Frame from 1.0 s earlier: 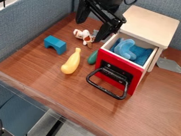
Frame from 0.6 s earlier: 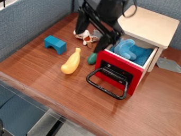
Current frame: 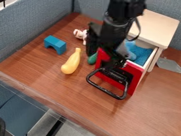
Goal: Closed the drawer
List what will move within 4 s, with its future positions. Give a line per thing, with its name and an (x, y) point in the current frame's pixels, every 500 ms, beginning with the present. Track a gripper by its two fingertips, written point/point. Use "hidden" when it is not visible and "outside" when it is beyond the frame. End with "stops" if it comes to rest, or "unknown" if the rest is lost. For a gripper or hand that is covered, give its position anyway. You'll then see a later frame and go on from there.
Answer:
red drawer with black handle: (125, 64) (125, 64) (125, 64) (128, 60) (130, 57) (132, 54) (137, 48) (138, 46) (139, 45)
black robot gripper: (89, 56)/(103, 71) (91, 65)/(111, 78) (103, 73)/(125, 85) (105, 69)/(127, 81) (108, 66)/(129, 77) (111, 63)/(132, 73) (115, 57)/(135, 67) (117, 55)/(137, 65) (119, 54)/(138, 63)

